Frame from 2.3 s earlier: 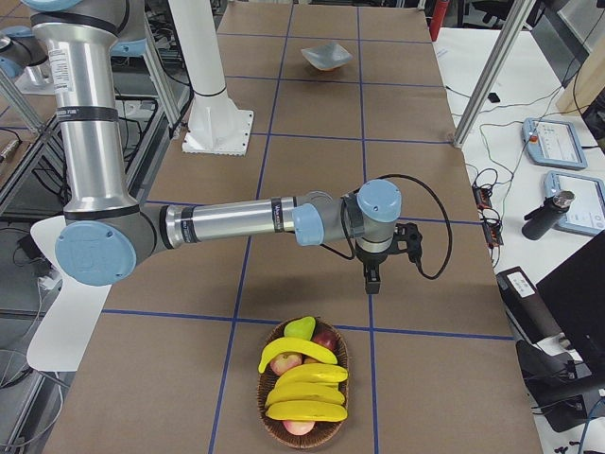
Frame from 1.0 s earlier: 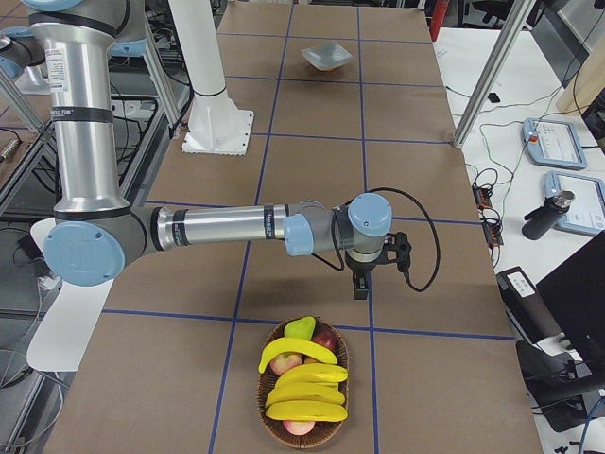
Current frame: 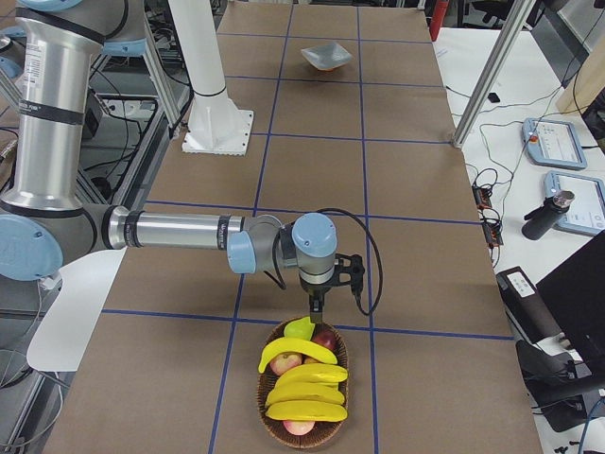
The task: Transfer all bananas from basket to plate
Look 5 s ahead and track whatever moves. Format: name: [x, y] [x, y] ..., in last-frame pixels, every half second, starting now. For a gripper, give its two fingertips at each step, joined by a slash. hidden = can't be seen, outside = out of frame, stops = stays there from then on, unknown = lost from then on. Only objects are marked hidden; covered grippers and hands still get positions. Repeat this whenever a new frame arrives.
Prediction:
curved yellow banana: [296, 350] [296, 350] [296, 350] [296, 350] [296, 350] [298, 348] [301, 345] [309, 335] [333, 304] [344, 246] [353, 183]
robot's left gripper: outside outside outside outside outside outside outside outside outside [360, 5]/[359, 9] [369, 33]/[370, 36]
robot's right gripper: [319, 283]/[318, 316] [297, 308]/[296, 341] [293, 320]/[292, 353] [291, 324]/[290, 356] [289, 329]/[288, 358] [288, 331]/[286, 357] [288, 336]/[287, 354] [298, 324]/[298, 339] [320, 296]/[321, 311] [361, 229]/[362, 241] [363, 161]/[364, 171]

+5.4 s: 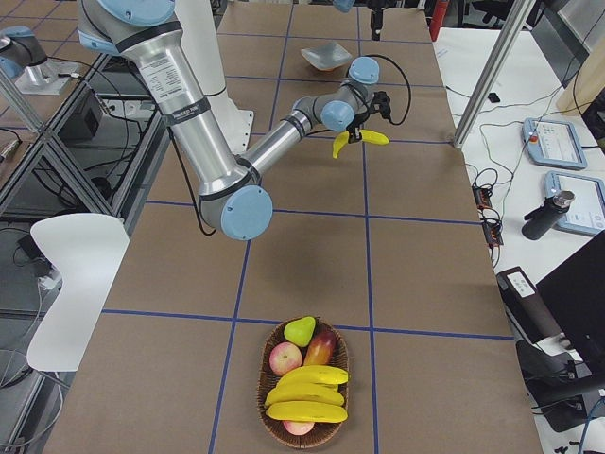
curved yellow banana: [358, 139] [350, 115] [345, 97] [345, 92] [345, 88] [346, 84] [348, 83] [351, 81] [349, 81] [348, 71] [345, 51]
robot's left gripper: [372, 40]/[375, 41] [371, 46]/[375, 45] [367, 59]/[371, 55] [364, 71]/[366, 66] [357, 80]/[358, 75] [355, 83]/[355, 79] [354, 83]/[354, 79] [353, 84]/[353, 80] [352, 84]/[352, 81] [350, 80]/[350, 78] [349, 53]/[349, 52]
robot's right gripper: [349, 132]/[351, 142] [338, 105]/[340, 114] [334, 90]/[337, 99] [334, 82]/[337, 91] [333, 79]/[336, 88] [337, 78]/[340, 87] [340, 78]/[343, 87] [340, 76]/[343, 85] [340, 73]/[344, 84] [338, 77]/[344, 99] [344, 101]/[349, 124]

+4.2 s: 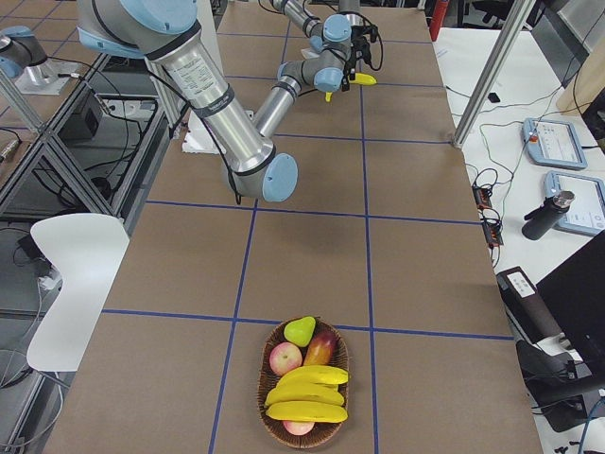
curved yellow banana: [349, 81] [347, 62] [344, 47] [339, 43] [335, 46] [331, 52] [327, 58] stops
robot's left gripper: [352, 83]/[352, 81] [350, 69]/[350, 66] [347, 46]/[347, 45] [341, 43]/[341, 42] [340, 44]/[340, 44] [339, 45]/[340, 44] [338, 45]/[339, 44] [338, 44]/[339, 42] [345, 39]/[345, 36] [366, 26]/[367, 25] [379, 16]/[380, 16]
robot's right gripper: [339, 72]/[344, 88] [341, 88]/[346, 111] [346, 108]/[349, 131] [346, 113]/[349, 136] [346, 115]/[349, 137] [347, 115]/[349, 137] [347, 115]/[349, 138] [353, 120]/[354, 143] [367, 144]/[367, 168] [373, 199]/[374, 224] [376, 239]/[378, 267]

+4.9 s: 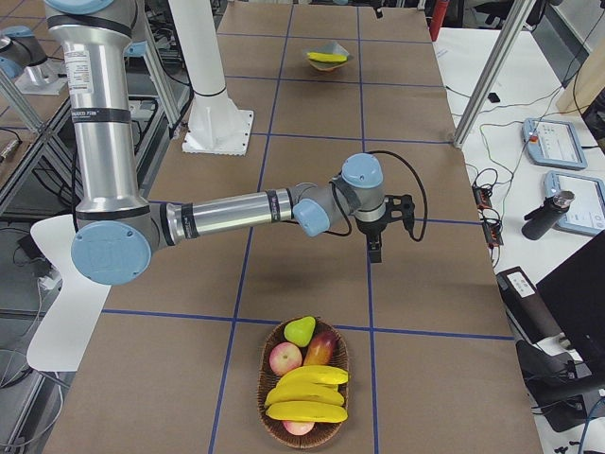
straighter yellow banana: [306, 411] [306, 411] [306, 411] [306, 411] [306, 411] [306, 411] [306, 411] [306, 411] [312, 403] [321, 392] [329, 381]
robot's left gripper: [378, 17]/[379, 17] [382, 9]/[381, 12] [380, 11]/[378, 15] [379, 9]/[376, 15] [375, 14]/[373, 18] [371, 20]/[368, 25] stops
robot's right gripper: [376, 233]/[377, 261] [367, 277]/[370, 307] [347, 324]/[352, 358] [339, 354]/[343, 392] [323, 370]/[320, 412] [314, 378]/[309, 420] [303, 386]/[296, 427] [300, 393]/[293, 430] [303, 400]/[299, 421] [311, 402]/[308, 421] [319, 385]/[317, 405]

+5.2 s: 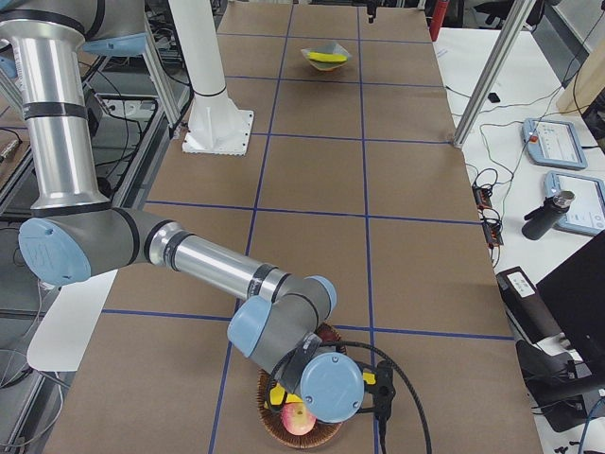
straighter yellow banana: [333, 376] [361, 291] [378, 218] [371, 171] [364, 124] [359, 109] [355, 102] [351, 96] [350, 94] [350, 94] [352, 81]
robot's left gripper: [372, 18]/[369, 23] [372, 22]/[373, 24] [374, 31]/[376, 32] [377, 45]/[380, 45] [373, 68]/[377, 67] [356, 84]/[364, 80] [349, 91]/[357, 86] [348, 92]/[356, 87] [346, 94]/[353, 90] stops
robot's right gripper: [331, 366]/[329, 387] [361, 292]/[359, 309] [377, 192]/[374, 205] [369, 132]/[366, 142] [357, 108]/[354, 118] [348, 95]/[344, 106] [343, 90]/[340, 101] [341, 87]/[338, 98] [341, 84]/[339, 95] [341, 83]/[339, 95] [342, 77]/[338, 103]

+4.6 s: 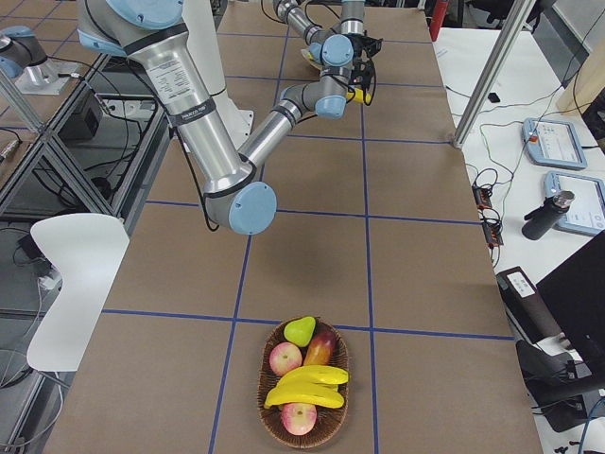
straighter yellow banana: [350, 94] [352, 76] [355, 58] [349, 47] [341, 38] [336, 36] [334, 39] [332, 42] [331, 46] [330, 50] [329, 53]
robot's left gripper: [346, 96]/[350, 93] [346, 89]/[350, 86] [355, 61]/[358, 60] [354, 44]/[356, 45] [343, 37]/[344, 39] [335, 34]/[336, 36] [332, 39]/[334, 41] [332, 41]/[333, 44] [332, 38]/[334, 44] [333, 37]/[335, 42] [344, 37]/[347, 42]
robot's right gripper: [342, 80]/[339, 96] [343, 83]/[339, 109] [350, 105]/[345, 131] [359, 131]/[354, 156] [364, 147]/[360, 172] [364, 149]/[360, 174] [364, 150]/[360, 175] [364, 149]/[360, 175] [364, 149]/[360, 174] [365, 153]/[360, 179] [360, 198]/[357, 226]

